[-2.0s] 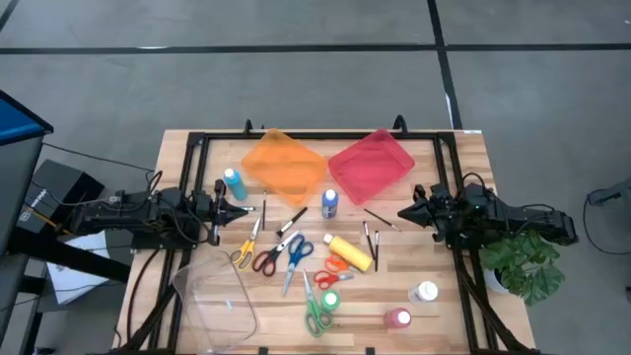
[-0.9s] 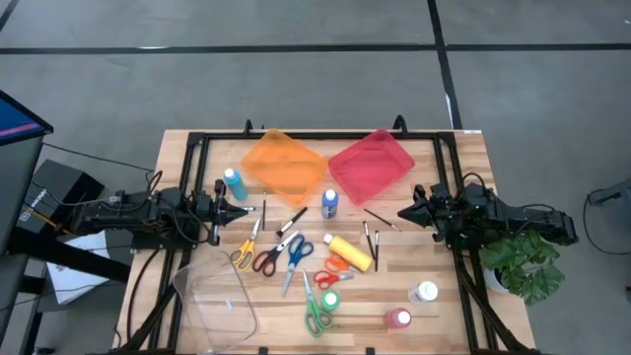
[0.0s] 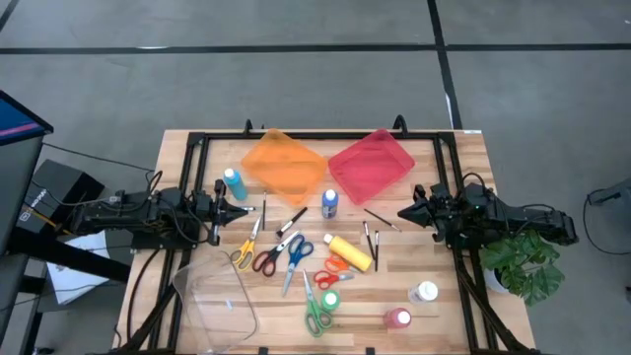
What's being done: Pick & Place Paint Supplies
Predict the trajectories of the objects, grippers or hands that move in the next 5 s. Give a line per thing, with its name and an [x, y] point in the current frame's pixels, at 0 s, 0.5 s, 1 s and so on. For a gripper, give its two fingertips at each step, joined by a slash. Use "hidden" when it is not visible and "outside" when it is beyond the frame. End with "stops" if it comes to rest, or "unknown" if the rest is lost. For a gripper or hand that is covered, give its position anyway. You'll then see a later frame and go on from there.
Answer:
robot's left gripper: [248, 212]/[248, 212] [246, 210]/[246, 210] [237, 202]/[237, 202] [208, 181]/[208, 181] [243, 155]/[243, 155] [226, 148]/[229, 150] [222, 163]/[222, 163] [227, 164]/[227, 164] [235, 172]/[235, 172] [232, 163]/[233, 164] [217, 154]/[233, 166]
robot's right gripper: [398, 214]/[398, 214] [398, 213]/[398, 212] [398, 212]/[398, 212] [397, 210]/[397, 210] [397, 195]/[397, 195] stops

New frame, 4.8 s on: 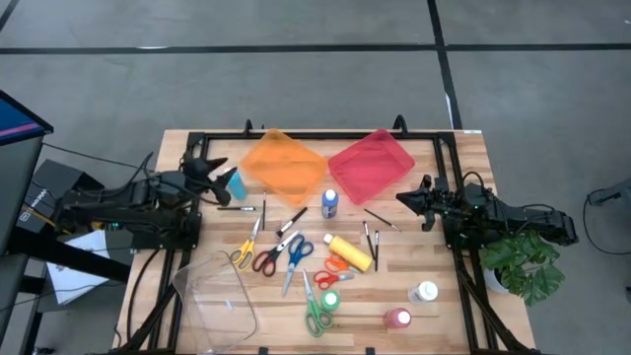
light blue paint bottle: [236, 184] [236, 184] [236, 184] [236, 184] [236, 183] [238, 178] [247, 158] [262, 143] [256, 149] [256, 153] [255, 156]
robot's left gripper: [228, 159]/[237, 168] [215, 157]/[233, 167] [218, 162]/[236, 170] [220, 164]/[237, 172] [225, 167]/[232, 171] [228, 164]/[234, 167] [229, 138]/[236, 142] [257, 128]/[263, 132] [252, 134]/[258, 137] [251, 141]/[257, 143] [250, 140]/[258, 143]

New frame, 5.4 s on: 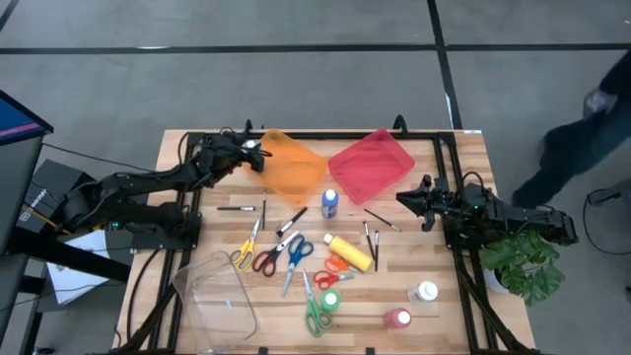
robot's left gripper: [248, 137]/[261, 143] [262, 133]/[272, 146] [308, 167]/[311, 185] [322, 179]/[323, 196] [329, 182]/[329, 199] stops

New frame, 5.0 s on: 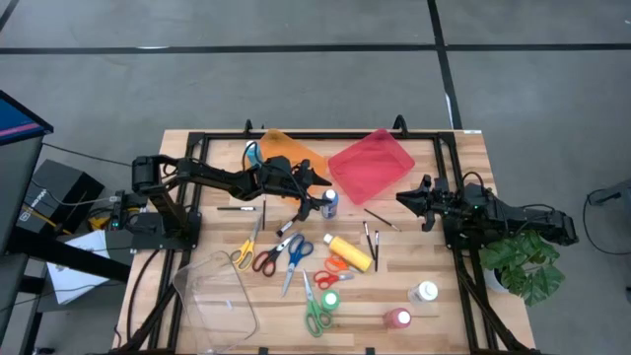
dark blue paint bottle: [329, 204] [329, 203] [329, 202] [329, 199] [325, 184] [305, 151] [280, 132] [269, 137] [265, 141] [267, 140] [270, 137]
robot's left gripper: [332, 186]/[332, 202] [332, 185]/[332, 197] [331, 190]/[332, 196] [331, 189]/[331, 195] [327, 177]/[327, 184] [294, 131]/[299, 137] [266, 116]/[271, 120] [259, 122]/[264, 126] [259, 128]/[264, 131] [260, 124]/[265, 127] [263, 121]/[269, 123]

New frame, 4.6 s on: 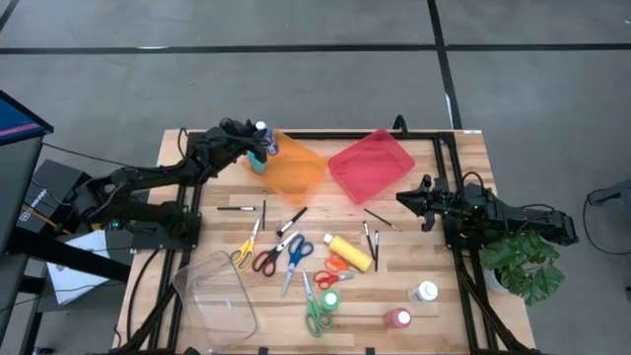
robot's left gripper: [261, 125]/[266, 129] [263, 122]/[270, 125] [276, 128]/[282, 129] [272, 127]/[279, 128] [269, 123]/[276, 124] [270, 119]/[276, 120] [270, 118]/[276, 119] [268, 121]/[275, 122] [269, 121]/[276, 123] stops

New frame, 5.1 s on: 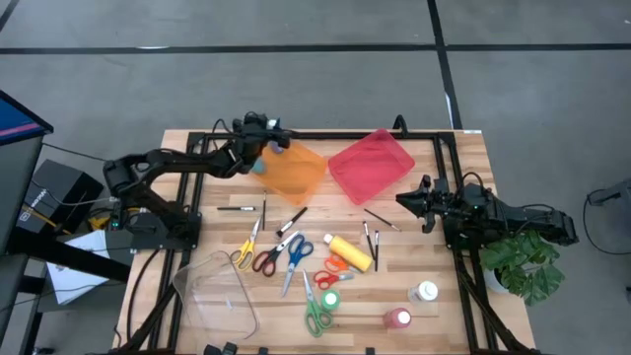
robot's left gripper: [265, 114]/[279, 118] [252, 104]/[265, 116] [221, 137]/[226, 147] [229, 151]/[235, 161] [236, 158]/[242, 169] [237, 159]/[243, 170] stops
robot's right gripper: [396, 199]/[396, 196] [412, 176]/[412, 173] [384, 181]/[385, 177] [350, 211]/[353, 198] [326, 226]/[331, 211] [327, 234]/[332, 219] [323, 243]/[327, 228] [323, 244]/[327, 229] [323, 244]/[327, 231] [325, 240]/[327, 235] [320, 238]/[322, 232]

